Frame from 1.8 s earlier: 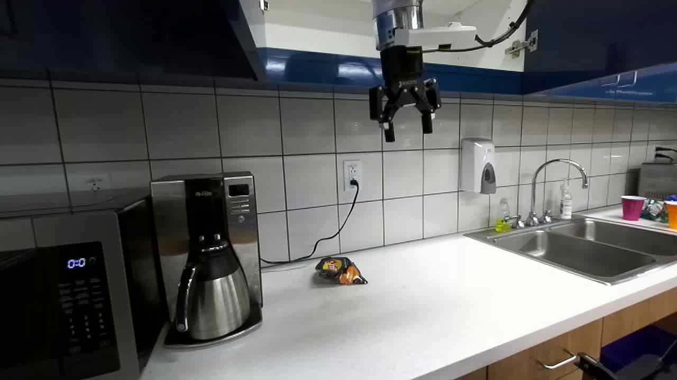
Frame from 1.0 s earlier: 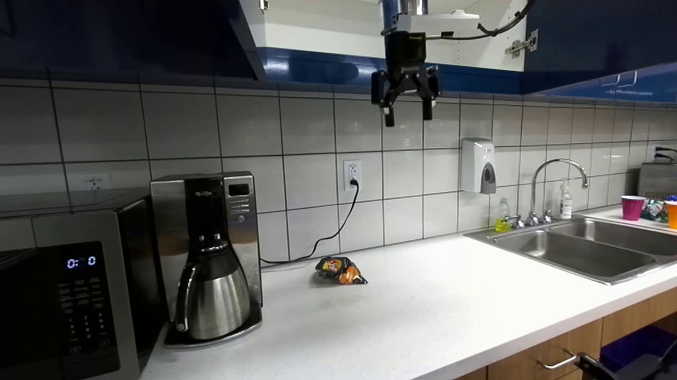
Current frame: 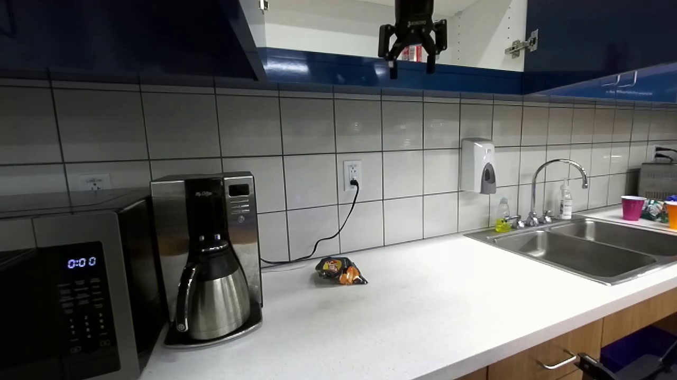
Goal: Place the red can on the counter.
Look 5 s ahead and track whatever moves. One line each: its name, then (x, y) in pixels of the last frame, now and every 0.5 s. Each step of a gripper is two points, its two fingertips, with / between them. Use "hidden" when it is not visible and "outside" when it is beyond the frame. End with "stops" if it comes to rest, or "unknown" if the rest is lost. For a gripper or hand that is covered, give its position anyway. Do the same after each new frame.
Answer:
gripper: (428, 73)/(395, 79) (443, 63)/(410, 69) (443, 50)/(411, 55) (438, 38)/(406, 42) (432, 37)/(402, 42) (429, 42)/(399, 47) (428, 45)/(398, 50) (426, 46)/(397, 51) (424, 49)/(399, 53) (420, 52)/(401, 55) (412, 47)/(393, 49)

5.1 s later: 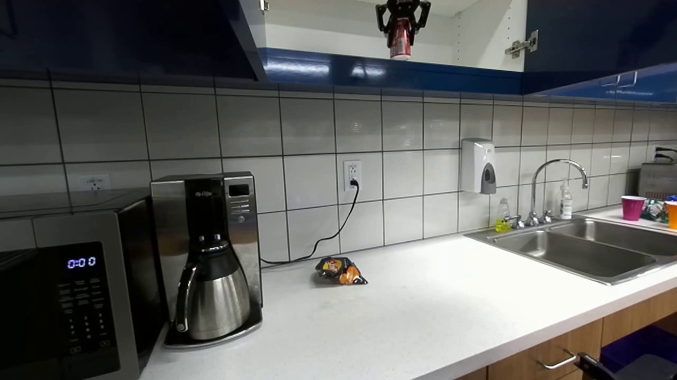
red soda can: (400, 39) (404, 27) (408, 23) (416, 53) (422, 110) (425, 170) (427, 223) (424, 246) (420, 269) (416, 275) (410, 275)
gripper: (410, 43)/(390, 46) (413, 28)/(392, 30) (419, 22)/(397, 25) (426, 55)/(403, 59) (433, 113)/(410, 118) (435, 172)/(414, 177) (436, 225)/(416, 230) (433, 258)/(416, 264) (428, 271)/(411, 277) (422, 276)/(406, 282) (423, 273)/(399, 283)

